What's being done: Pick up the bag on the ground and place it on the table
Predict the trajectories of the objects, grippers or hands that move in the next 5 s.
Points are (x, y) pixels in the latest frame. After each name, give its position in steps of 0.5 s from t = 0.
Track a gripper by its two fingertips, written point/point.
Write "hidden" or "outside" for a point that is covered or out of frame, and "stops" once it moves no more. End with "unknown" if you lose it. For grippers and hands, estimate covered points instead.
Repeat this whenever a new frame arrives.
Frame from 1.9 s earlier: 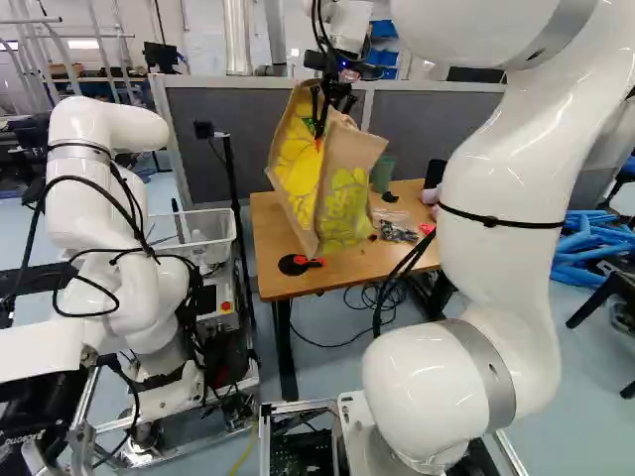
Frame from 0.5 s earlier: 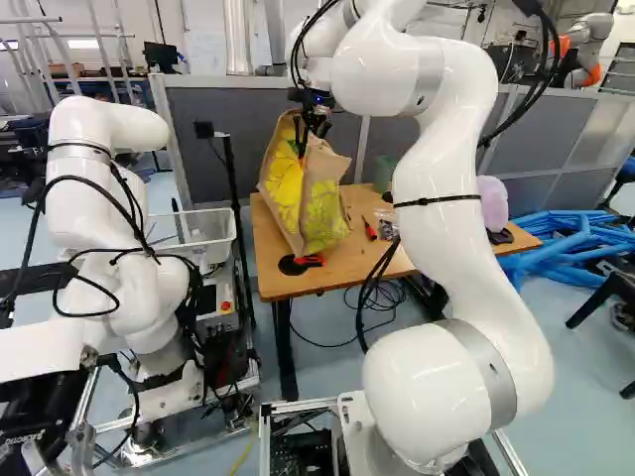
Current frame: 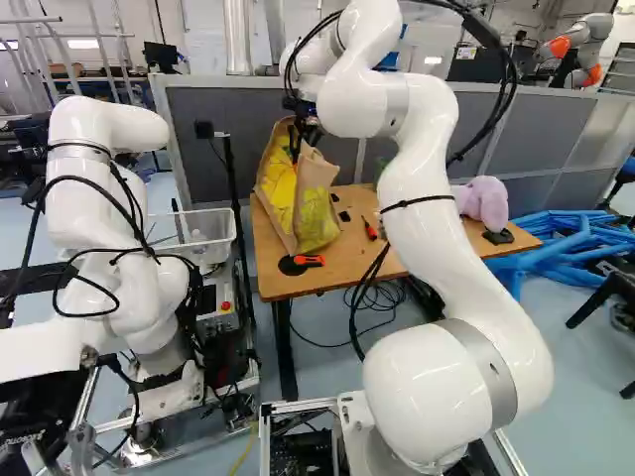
robot's right gripper: (295, 173)/(299, 174) (290, 177)/(293, 178) (285, 177)/(296, 179) (274, 170)/(308, 174) (274, 160)/(308, 165) (273, 150)/(309, 156) (273, 140)/(309, 146) (272, 129)/(309, 136) (272, 120)/(310, 127) stops

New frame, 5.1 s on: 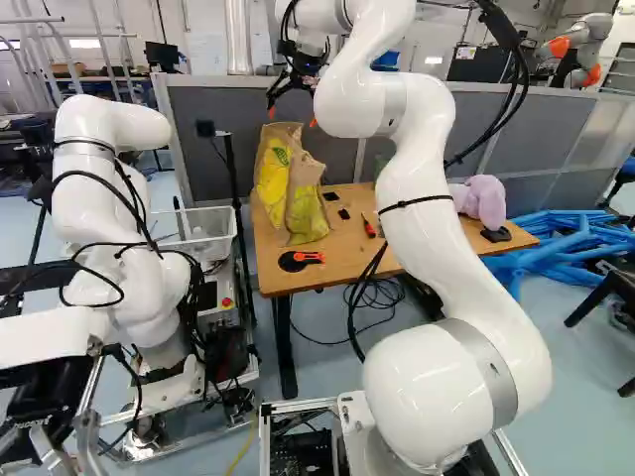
burlap tote bag with yellow print: (291, 185) (286, 179) (281, 173) (276, 168) (272, 163) (268, 158) stops
robot's right gripper: (272, 120)/(310, 127) (272, 120)/(310, 127) (272, 120)/(310, 127) (272, 120)/(310, 127) (272, 120)/(310, 127) (272, 120)/(310, 127) (273, 120)/(311, 128) (273, 120)/(311, 128) (275, 122)/(312, 129) (279, 125)/(316, 132) (285, 130)/(320, 136)

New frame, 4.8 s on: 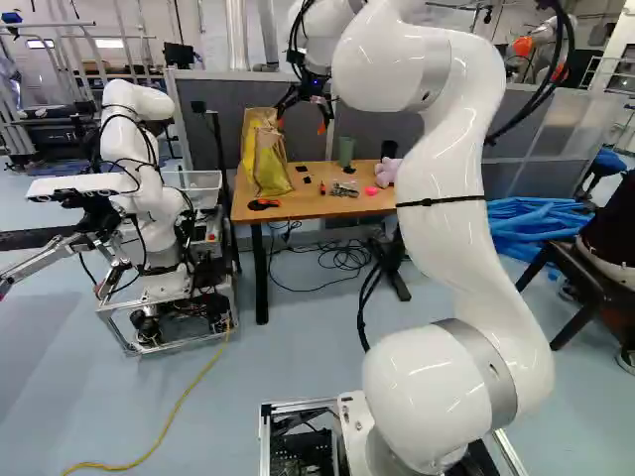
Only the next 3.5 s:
robot's right gripper: (282, 128)/(318, 134) (289, 135)/(325, 141) (298, 146)/(333, 150) (307, 160)/(343, 162) (315, 175)/(353, 176) (321, 189)/(360, 190) (325, 202)/(366, 201) (327, 210)/(370, 209)

